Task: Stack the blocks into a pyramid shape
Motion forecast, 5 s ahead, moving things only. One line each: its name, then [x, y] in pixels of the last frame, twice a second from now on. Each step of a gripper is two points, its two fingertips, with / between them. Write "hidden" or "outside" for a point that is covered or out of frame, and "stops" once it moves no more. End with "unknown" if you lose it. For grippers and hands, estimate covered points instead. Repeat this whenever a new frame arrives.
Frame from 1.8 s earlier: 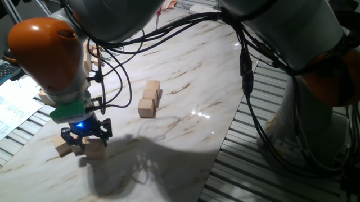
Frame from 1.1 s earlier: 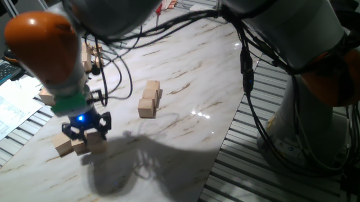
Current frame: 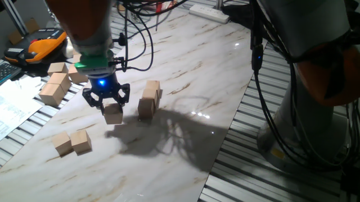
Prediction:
wooden cube: [113, 114] [113, 114] [116, 105] [125, 95] [136, 88] [142, 85] [147, 84] stops
gripper: [105, 112]/[120, 110] [105, 111]/[120, 111] [107, 104]/[122, 104] [117, 93]/[132, 92] [129, 85]/[143, 84] [136, 82]/[149, 81] [140, 82]/[153, 81] [142, 82]/[155, 81] [141, 82]/[154, 82] [140, 83]/[155, 82] [138, 82]/[156, 81]

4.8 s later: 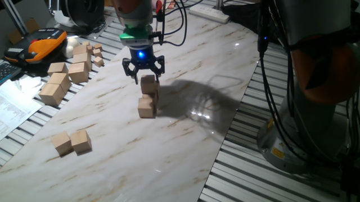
gripper: [138, 82]/[157, 81] [135, 82]/[154, 81] [126, 83]/[146, 83] [118, 93]/[132, 93] [117, 99]/[120, 99] [118, 99]/[118, 99] [119, 99]/[119, 99] [109, 110]/[114, 109] [96, 122]/[108, 121] [102, 121]/[102, 121] [102, 121]/[102, 121]

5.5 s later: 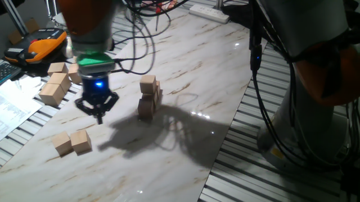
gripper: [100, 121]/[100, 121] [80, 127]/[87, 126] [64, 134]/[83, 129] [55, 139]/[85, 133] [56, 142]/[85, 134] [58, 145]/[87, 137] [59, 146]/[88, 138] [59, 147]/[88, 138] [61, 149]/[89, 140] [63, 144]/[90, 135] [69, 144]/[87, 138]

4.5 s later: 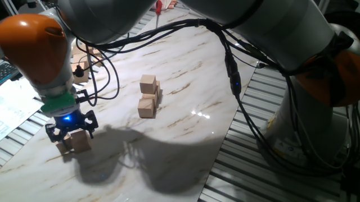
wooden cube: [81, 142] [83, 135] [85, 128] [89, 120] [95, 108] [97, 106] [102, 100] [109, 92] [118, 83] [120, 82] [114, 88]
gripper: [63, 144]/[90, 135] [69, 144]/[87, 138] [71, 139]/[86, 133] [80, 122]/[95, 117] [90, 106]/[105, 100] [88, 105]/[104, 103] [89, 104]/[104, 103] [99, 93]/[114, 92] [112, 82]/[126, 81] [111, 81]/[126, 81] [104, 89]/[118, 90]

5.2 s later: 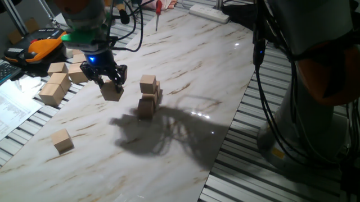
wooden cube: [111, 91] [111, 91] [122, 88] [130, 84] [133, 83] [133, 83] [131, 83] [133, 83] [139, 84] [142, 87] [143, 90]
gripper: [104, 88]/[118, 90] [104, 88]/[118, 90] [114, 87]/[128, 87] [122, 83]/[135, 83] [126, 82]/[140, 81] [125, 82]/[139, 81] [124, 82]/[138, 82] [126, 82]/[140, 81] [132, 83]/[146, 82] [134, 86]/[148, 85] [136, 89]/[150, 88]

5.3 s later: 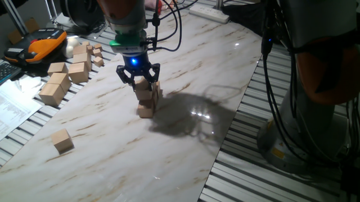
gripper: [136, 89]/[150, 89] [137, 92]/[150, 91] [137, 92]/[151, 92] [137, 92]/[150, 92] [137, 92]/[150, 92] [136, 92]/[149, 91] [136, 92]/[150, 91] [135, 90]/[149, 90] [131, 86]/[145, 86] [132, 86]/[144, 86] [137, 87]/[139, 87]

